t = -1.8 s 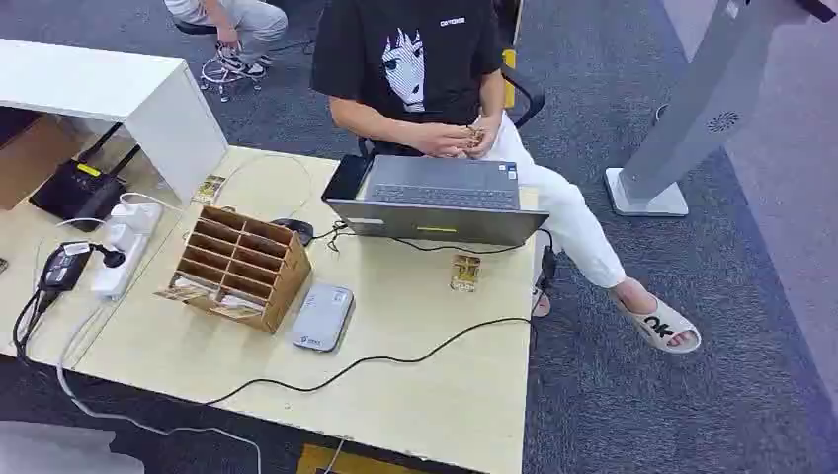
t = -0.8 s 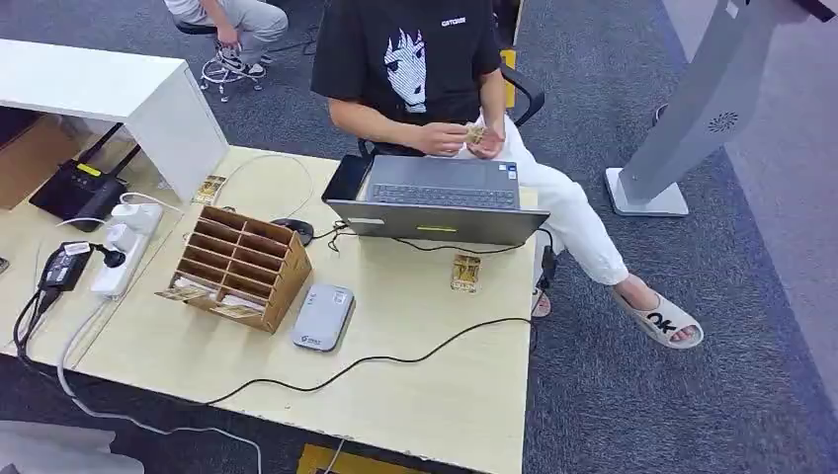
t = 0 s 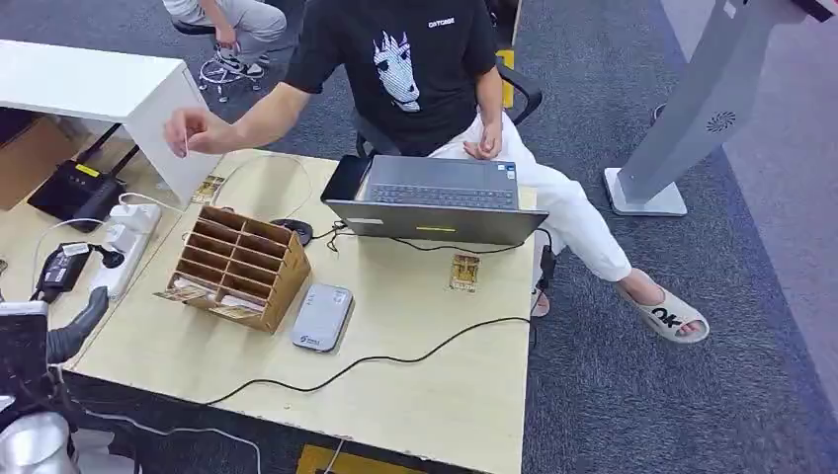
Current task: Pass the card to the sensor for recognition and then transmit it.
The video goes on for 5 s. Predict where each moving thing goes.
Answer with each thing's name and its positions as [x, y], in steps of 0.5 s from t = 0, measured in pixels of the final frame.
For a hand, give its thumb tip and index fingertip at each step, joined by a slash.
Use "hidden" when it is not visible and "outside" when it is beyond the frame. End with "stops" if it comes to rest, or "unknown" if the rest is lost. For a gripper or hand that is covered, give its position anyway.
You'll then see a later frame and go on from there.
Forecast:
gold printed card: [185, 138] [192, 171] [201, 198] [215, 200] [230, 203] [282, 232] [289, 239] [299, 268] [308, 298] stops
wooden slotted organizer: [240, 267] [240, 267] [240, 267] [240, 267] [240, 267] [240, 267] [239, 252] stops
gold printed card: [181, 293] [181, 293] [181, 293] hidden hidden [181, 293] [185, 279] stops
left robot hand: [102, 291]/[3, 263] [155, 246]/[75, 196] [201, 211]/[140, 145] [217, 210]/[176, 164] [232, 208]/[213, 183] [289, 230]/[286, 209] [290, 246]/[290, 227] [301, 270]/[300, 253] [312, 293]/[311, 276] [314, 296]/[313, 279] [316, 299]/[315, 281]
human hand on the left: [185, 141]/[178, 135] [196, 171]/[190, 166] [209, 194]/[204, 191] [227, 189]/[221, 187] [245, 183]/[238, 184] [257, 198]/[242, 199] [248, 197]/[235, 199] [295, 198]/[285, 211] [344, 200]/[336, 224] [343, 199]/[333, 220] [342, 198]/[330, 216]

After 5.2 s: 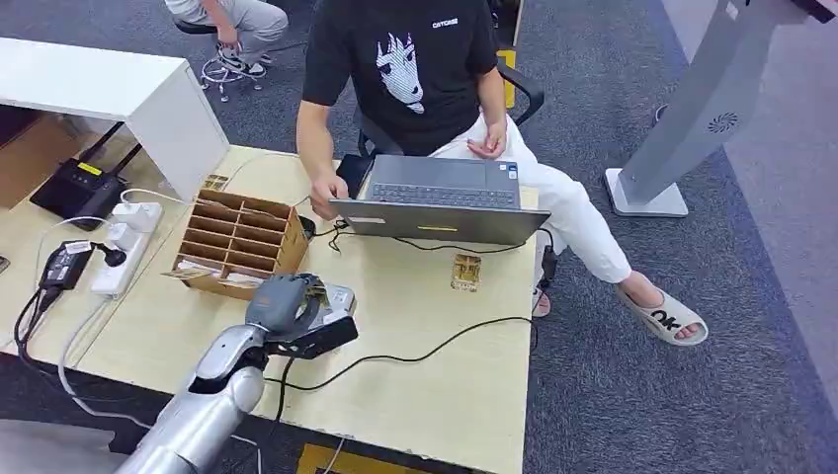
gold printed card: [312, 300] [260, 249] [183, 140] [145, 61] [210, 77] [211, 117] [213, 156] [213, 180] [213, 181] [212, 182] [208, 186]
left robot hand: [316, 299]/[314, 280] [269, 244]/[265, 225] [189, 137]/[181, 117] [133, 65]/[124, 35] [161, 98]/[150, 43] [165, 207]/[160, 137] [169, 316]/[170, 232] [170, 367]/[172, 278] [167, 332]/[162, 248] [199, 318]/[194, 239] [219, 313]/[213, 236]
human hand on the left: [342, 198]/[330, 216] [340, 196]/[329, 213] [227, 122]/[226, 136] [169, 76]/[162, 91] [219, 86]/[207, 97] [225, 117]/[213, 126] [231, 148]/[220, 154] [235, 167]/[225, 172] [237, 167]/[227, 174] [236, 169]/[228, 174] [262, 164]/[244, 162]

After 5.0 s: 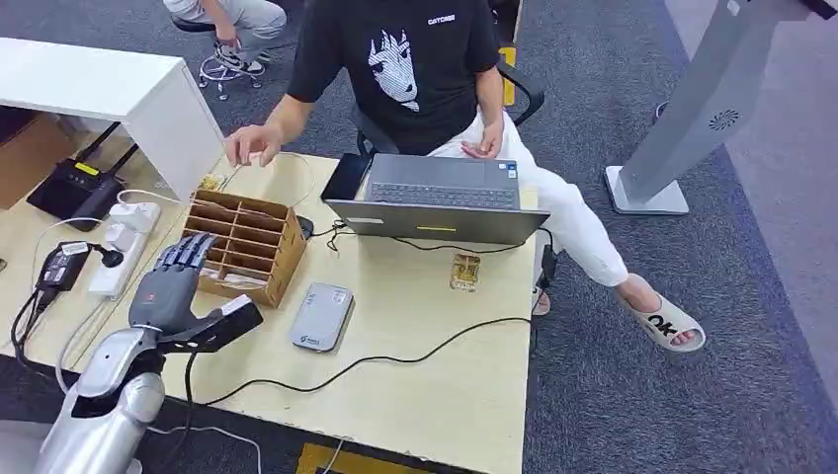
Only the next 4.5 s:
gold printed card: [186, 275] hidden hidden [175, 288] [193, 275] [183, 241] [155, 194] [166, 181] [188, 177] [209, 173]
left robot hand: [219, 313]/[213, 236] [227, 300]/[223, 240] [229, 293]/[230, 266] [228, 296]/[230, 280] [219, 280]/[220, 264] [194, 246]/[194, 230] [157, 199]/[157, 185] [164, 208]/[148, 174] [182, 231]/[146, 172] [200, 254]/[144, 170]
human hand on the left: [262, 164]/[244, 162] [261, 206]/[241, 210] [259, 210]/[240, 213] [258, 199]/[238, 199] [253, 198]/[242, 200] [221, 189]/[220, 195] [171, 174]/[182, 186] [176, 166]/[184, 178] [196, 160]/[196, 169] [215, 153]/[208, 161]

